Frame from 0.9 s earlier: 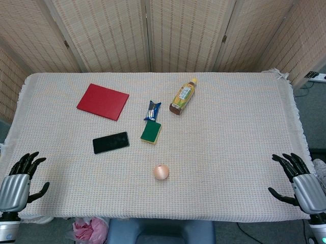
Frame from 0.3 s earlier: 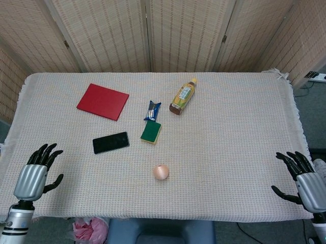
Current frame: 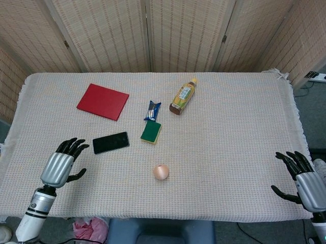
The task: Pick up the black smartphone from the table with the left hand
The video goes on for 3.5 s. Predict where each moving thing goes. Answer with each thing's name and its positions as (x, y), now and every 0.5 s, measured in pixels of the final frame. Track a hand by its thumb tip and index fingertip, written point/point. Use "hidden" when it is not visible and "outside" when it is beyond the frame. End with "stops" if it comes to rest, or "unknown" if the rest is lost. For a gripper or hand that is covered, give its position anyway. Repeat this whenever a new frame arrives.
black smartphone: (111, 143) (111, 143) (111, 143) (111, 143) (110, 141) (108, 137) (105, 137) (100, 132)
left hand: (85, 169)/(89, 145) (106, 163)/(111, 141) (110, 159)/(112, 137) (111, 154)/(112, 136) (110, 150)/(111, 134) (107, 143)/(107, 131) (101, 140)/(102, 135) (90, 126)/(92, 110)
right hand: (271, 186)/(276, 156) (274, 186)/(278, 156) (274, 185)/(278, 156) (275, 185)/(279, 156) (276, 185)/(280, 156) stops

